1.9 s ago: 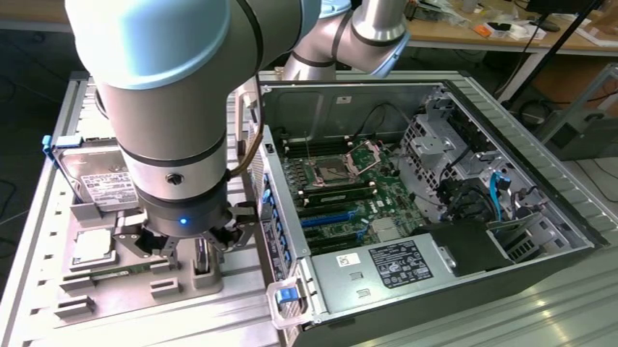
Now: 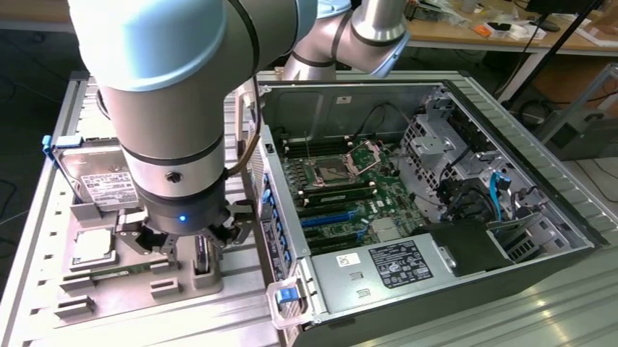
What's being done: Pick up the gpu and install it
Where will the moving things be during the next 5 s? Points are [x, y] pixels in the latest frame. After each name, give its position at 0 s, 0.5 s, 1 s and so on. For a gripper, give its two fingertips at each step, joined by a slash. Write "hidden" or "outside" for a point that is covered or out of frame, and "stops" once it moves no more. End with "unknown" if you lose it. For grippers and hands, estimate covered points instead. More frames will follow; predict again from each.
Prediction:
robot gripper: [172, 264]/[219, 257] [173, 257]/[219, 251] [175, 251]/[220, 245] [176, 246]/[220, 240] [176, 240]/[219, 235] [176, 235]/[219, 231] [176, 232]/[218, 228] stops

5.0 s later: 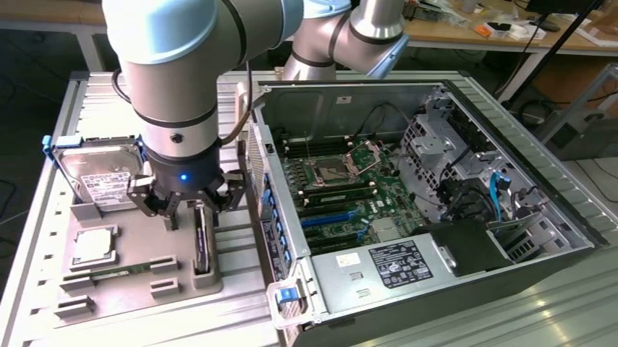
robot gripper: [174, 228]/[215, 225] [172, 229]/[217, 225] [170, 229]/[219, 225] [170, 229]/[220, 225] [174, 229]/[217, 225] [178, 229]/[215, 226] [182, 229]/[212, 227] [186, 229]/[210, 227] stops

